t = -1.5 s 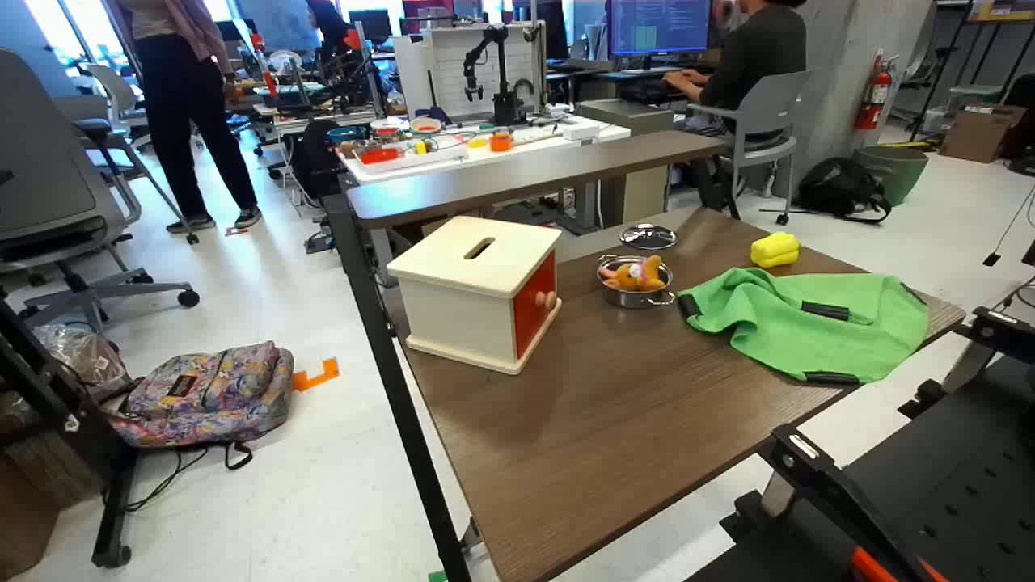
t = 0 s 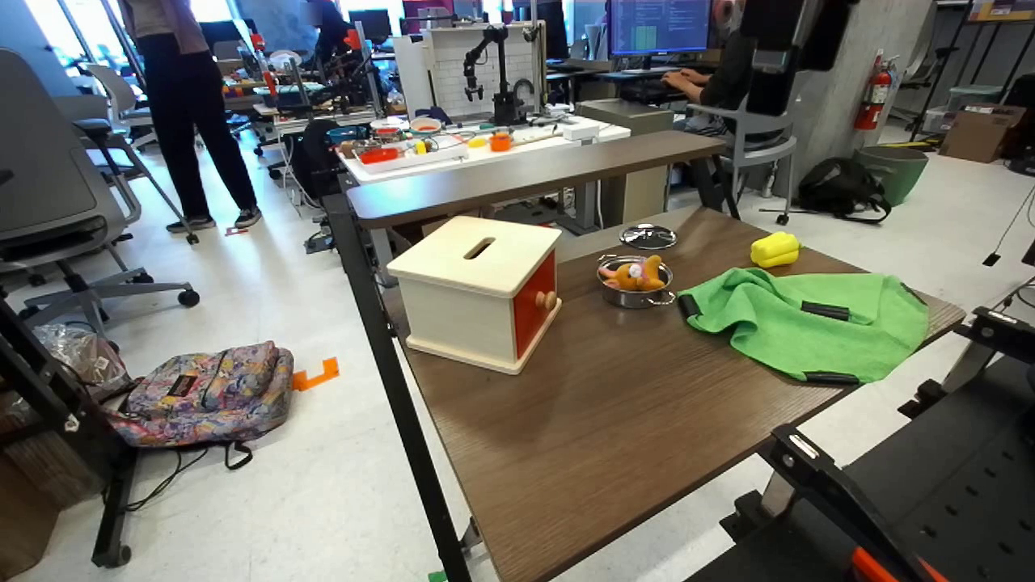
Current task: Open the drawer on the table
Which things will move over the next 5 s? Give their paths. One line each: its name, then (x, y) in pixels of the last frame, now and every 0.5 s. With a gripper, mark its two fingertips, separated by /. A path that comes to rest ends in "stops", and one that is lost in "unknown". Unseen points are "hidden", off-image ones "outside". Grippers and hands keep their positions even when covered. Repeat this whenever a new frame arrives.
gripper: (813, 68)/(768, 109) (770, 128)/(733, 170) (712, 189)/(680, 233) (661, 235)/(631, 278) (624, 266)/(593, 308) (600, 287)/(568, 330) (580, 284)/(548, 327) (563, 292)/(531, 334) (555, 312)/(539, 332) (553, 320)/(549, 325) (558, 323)/(555, 327)

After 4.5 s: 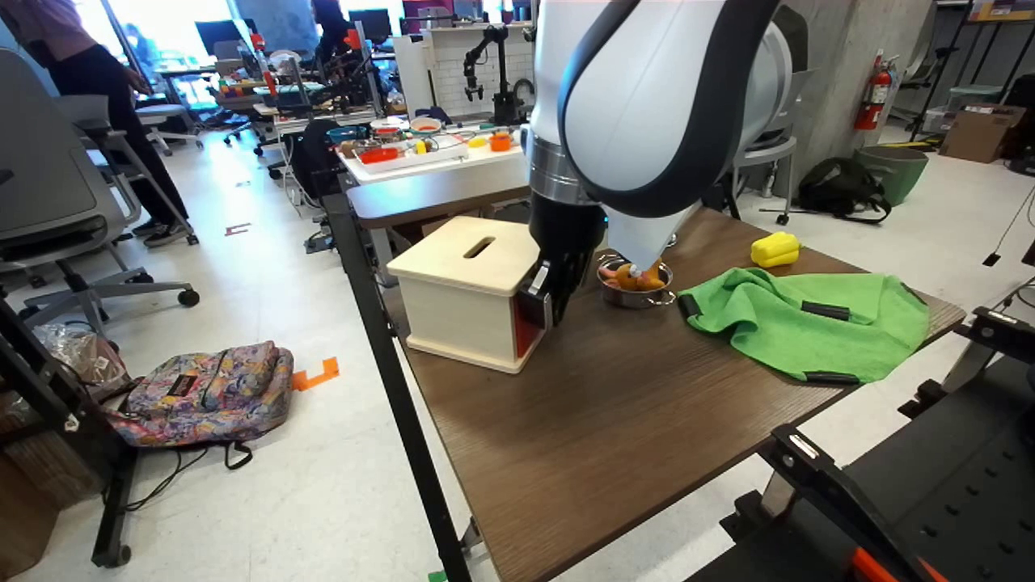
wooden drawer with red front: (487, 297) (492, 298) (503, 299) (522, 302) (537, 304) (544, 304) (552, 304) (561, 305) stops
gripper: (553, 320)/(549, 325) (558, 322)/(554, 327) (571, 327)/(568, 332) (592, 330)/(589, 335) (609, 333)/(606, 338) (615, 335)/(612, 339) (624, 335)/(620, 340) (633, 333)/(630, 338) (657, 315)/(641, 342) (695, 293)/(671, 335) (703, 264)/(680, 309)

